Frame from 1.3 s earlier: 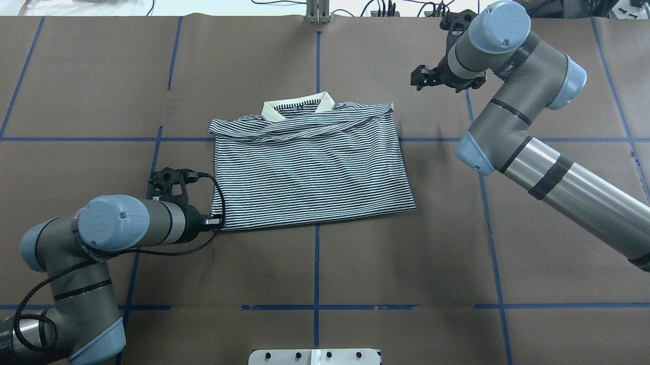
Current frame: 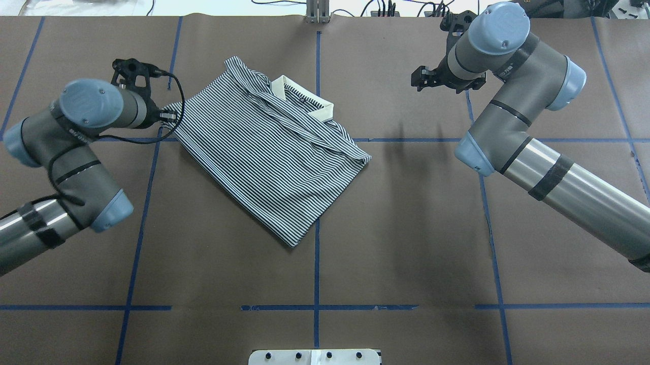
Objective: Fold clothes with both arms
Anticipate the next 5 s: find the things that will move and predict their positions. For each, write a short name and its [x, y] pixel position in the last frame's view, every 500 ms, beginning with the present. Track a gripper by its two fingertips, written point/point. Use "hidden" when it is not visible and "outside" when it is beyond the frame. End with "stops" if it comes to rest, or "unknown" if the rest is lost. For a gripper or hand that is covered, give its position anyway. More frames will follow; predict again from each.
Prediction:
striped shirt with white collar: [270, 150] [260, 141] [251, 132] [242, 124] [242, 124] [242, 124] [242, 124] [256, 129] [283, 140] [312, 154] [315, 156]
robot's left gripper: [164, 116]/[164, 116] [163, 58]/[165, 58] [145, 45]/[171, 52] [141, 40]/[175, 51] [140, 42]/[173, 52] [138, 42]/[172, 53] [139, 42]/[172, 52] [137, 41]/[172, 52] [139, 41]/[173, 51] stops
robot's right gripper: [420, 88]/[455, 90] [421, 87]/[456, 89] [396, 81]/[431, 87] [328, 81]/[355, 93] [299, 98]/[319, 110] [303, 104]/[320, 115] [310, 109]/[313, 111] [318, 110]/[319, 111] [357, 138]/[358, 139] [385, 160]/[387, 161] [387, 158]/[406, 166]

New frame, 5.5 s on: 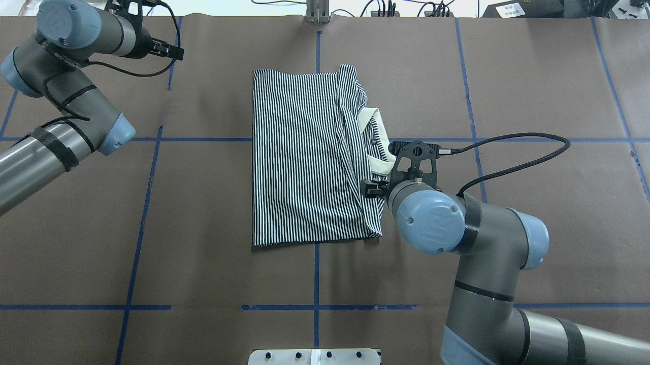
robot's left gripper: [147, 44]/[180, 54] [150, 44]/[183, 55] [151, 45]/[184, 55] [150, 45]/[183, 55] [151, 44]/[184, 55] [151, 45]/[184, 55] [151, 44]/[184, 55] [152, 45]/[185, 55] [152, 45]/[185, 56] [152, 46]/[185, 57] [158, 61]/[191, 68]
robot's right gripper: [375, 183]/[414, 187] [351, 193]/[386, 187] [348, 221]/[382, 198] [353, 236]/[376, 215] [361, 233]/[378, 215] [368, 233]/[382, 219] [377, 222]/[378, 222] [401, 216]/[401, 215] [408, 233]/[409, 232] [391, 232]/[409, 226] [392, 195]/[422, 189]

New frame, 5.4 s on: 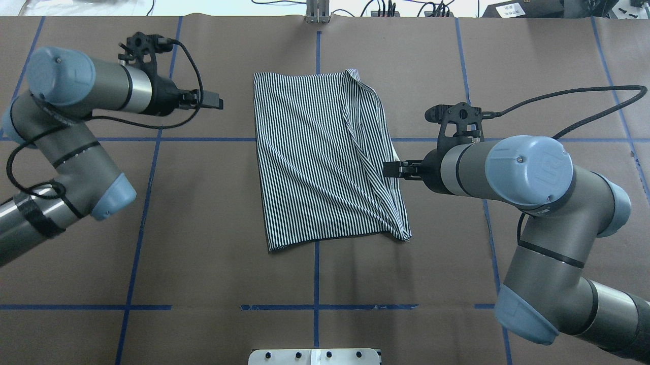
robot's left gripper: [190, 104]/[221, 104] [234, 184]/[268, 179] [256, 217]/[279, 214] [258, 223]/[280, 220] [263, 230]/[284, 228] [266, 235]/[283, 233] [265, 237]/[282, 236] [273, 237]/[274, 237] [263, 232]/[263, 232] [253, 234]/[253, 234] [254, 234]/[255, 234]
robot's right gripper: [389, 171]/[426, 171] [392, 155]/[430, 164] [394, 152]/[431, 162] [394, 153]/[432, 162] [395, 153]/[432, 163] [395, 153]/[432, 163] [395, 153]/[432, 163] [395, 153]/[432, 163] [395, 153]/[432, 163] [394, 160]/[427, 173] [372, 194]/[393, 211]

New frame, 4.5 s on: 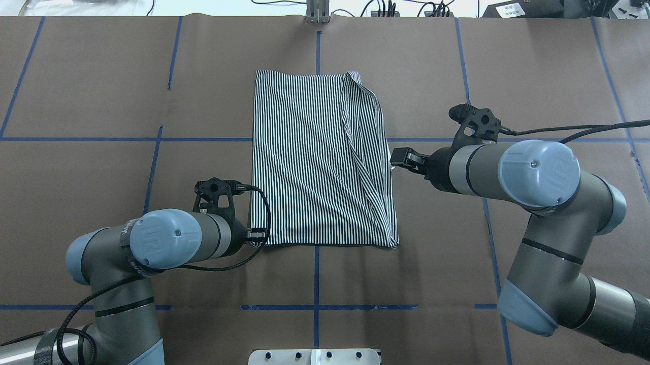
robot's right gripper: [393, 161]/[426, 175] [371, 196]/[392, 213] [357, 222]/[378, 240] [348, 221]/[369, 238] [354, 215]/[376, 231] [357, 216]/[378, 232] [355, 219]/[377, 235] [356, 220]/[377, 235] [357, 221]/[374, 233] [363, 227]/[365, 227] [356, 224]/[358, 225]

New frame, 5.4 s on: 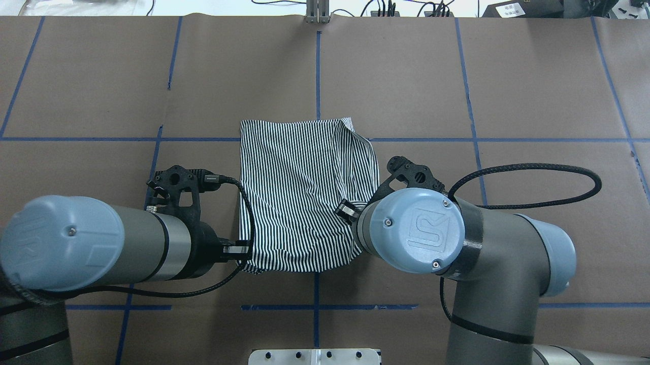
striped shirt with white collar: [308, 196] [305, 192] [306, 182] [306, 179] [306, 177] stops
robot's left gripper: [243, 249]/[243, 249] [240, 236]/[241, 236] [241, 189]/[242, 188] [247, 156]/[248, 156] [247, 145]/[247, 145] [246, 145]/[247, 145] [206, 114]/[229, 118] [170, 97]/[205, 108] stops
robot's right gripper: [361, 228]/[363, 229] [359, 224]/[360, 225] [341, 174]/[343, 175] [332, 145]/[333, 146] [338, 146]/[339, 147] [338, 148]/[340, 149] [313, 135]/[342, 145] [290, 167]/[329, 170] [295, 185]/[332, 181] [308, 163]/[343, 159] [315, 107]/[350, 106]

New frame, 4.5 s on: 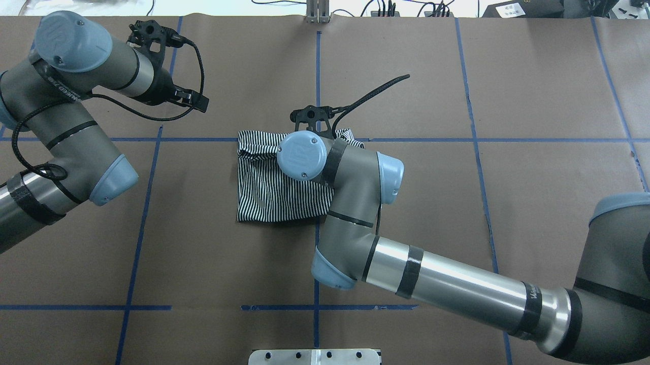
robot's left gripper: [169, 98]/[205, 108] [169, 99]/[205, 109] [187, 114]/[223, 120] [199, 123]/[234, 128] [199, 123]/[234, 129] [199, 122]/[235, 128] [200, 122]/[235, 128] [214, 132]/[250, 137] [232, 141]/[266, 145] [223, 133]/[257, 139] [194, 114]/[228, 122]
robot's right gripper: [308, 160]/[343, 157] [316, 104]/[351, 102] [330, 68]/[367, 66] [319, 100]/[356, 96] [318, 138]/[353, 131] [338, 143]/[371, 130] [373, 102]/[406, 88] [371, 79]/[406, 66] stops

